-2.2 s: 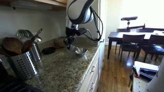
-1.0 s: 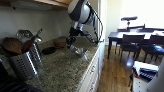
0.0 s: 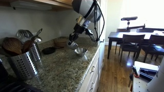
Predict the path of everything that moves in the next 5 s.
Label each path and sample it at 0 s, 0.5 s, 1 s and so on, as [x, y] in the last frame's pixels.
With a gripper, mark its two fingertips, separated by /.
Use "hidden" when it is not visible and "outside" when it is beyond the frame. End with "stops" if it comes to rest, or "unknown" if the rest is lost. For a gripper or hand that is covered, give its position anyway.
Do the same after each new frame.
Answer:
small steel bowl: [72, 45] [73, 45] [74, 44] [75, 44] [75, 44] [75, 44] [76, 45] [77, 44] [76, 42] stops
gripper: [70, 45]/[70, 45] [71, 45]/[71, 45] [72, 44]/[71, 44] [72, 44]/[72, 44] [73, 44]/[72, 44] [72, 44]/[72, 44] [73, 45]/[73, 45] [74, 43]/[74, 43] [74, 42]/[74, 41] stops

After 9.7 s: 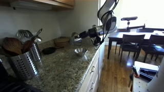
small steel bowl: [76, 39] [76, 39] [76, 39] [76, 39] [76, 39] [76, 40] [76, 42] [75, 43] [72, 46] [71, 49] [69, 52]
gripper: [75, 39]/[75, 38] [75, 39]/[75, 38] [75, 39]/[75, 39] [75, 38]/[75, 38] [75, 39]/[75, 39] [76, 39]/[75, 39] [75, 40]/[75, 39] [73, 43]/[73, 43] [70, 45]/[70, 45] [67, 48]/[67, 48] [66, 53]/[66, 53]

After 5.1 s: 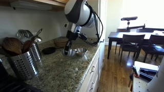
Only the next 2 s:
small steel bowl: [69, 53] [68, 56] [67, 60] [67, 63] [67, 65]
gripper: [66, 54]/[66, 54] [66, 58]/[66, 59] [63, 63]/[63, 63] [64, 67]/[63, 68] [64, 69]/[63, 70]

